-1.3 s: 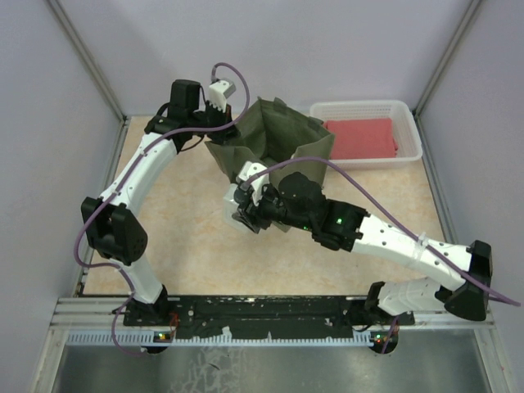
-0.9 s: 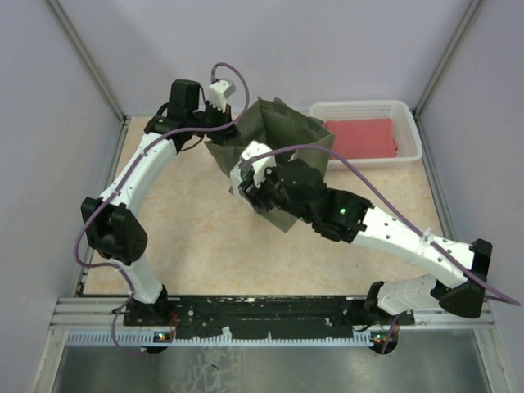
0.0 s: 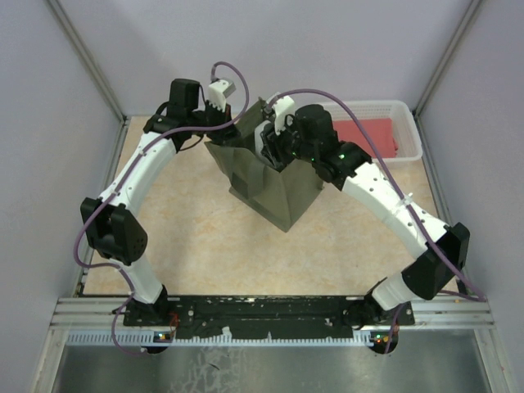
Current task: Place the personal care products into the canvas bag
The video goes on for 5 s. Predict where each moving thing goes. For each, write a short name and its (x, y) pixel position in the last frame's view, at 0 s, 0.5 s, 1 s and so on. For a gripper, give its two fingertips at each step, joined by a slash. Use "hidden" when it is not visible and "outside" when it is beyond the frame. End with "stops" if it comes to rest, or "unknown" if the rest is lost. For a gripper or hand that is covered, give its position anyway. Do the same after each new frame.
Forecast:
white bottle with dark cap: (266, 143) (275, 153) (278, 155) hidden (266, 164) (275, 163) (292, 159) (298, 156) (289, 156) (275, 155) (262, 151)
robot's right gripper: (264, 149)/(275, 140) (276, 164)/(287, 155) (272, 171)/(282, 163) (263, 179)/(271, 170) (261, 177)/(270, 168) (271, 175)/(281, 167) (297, 166)/(310, 163) (295, 163)/(308, 161) (286, 162)/(299, 158) (268, 160)/(280, 155) (255, 151)/(266, 146)

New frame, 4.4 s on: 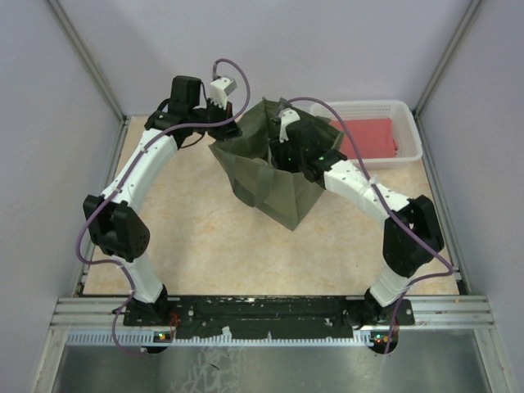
white bottle with dark cap: (279, 156) (264, 152) (260, 151) hidden (254, 144) (253, 149) hidden hidden (255, 160) stops
olive green canvas bag: (276, 160) (273, 160) (273, 159) (274, 158) (271, 159) (266, 160) stops
robot's left gripper: (240, 133)/(240, 133) (240, 132)/(240, 132) (238, 131)/(238, 131) (237, 125)/(237, 125) (236, 127)/(236, 127) (236, 128)/(236, 128) (236, 129)/(236, 129) (234, 125)/(238, 127) (217, 112)/(240, 123) (169, 134)/(200, 140) (176, 169)/(205, 171)
robot's right gripper: (273, 161)/(285, 157) (258, 154)/(269, 149) (256, 153)/(268, 148) (258, 148)/(270, 142) (247, 143)/(259, 139) (251, 155)/(262, 151) (252, 157)/(264, 152) (250, 158)/(277, 148) (280, 130)/(314, 121) (347, 168)/(383, 167) (345, 193)/(379, 192)

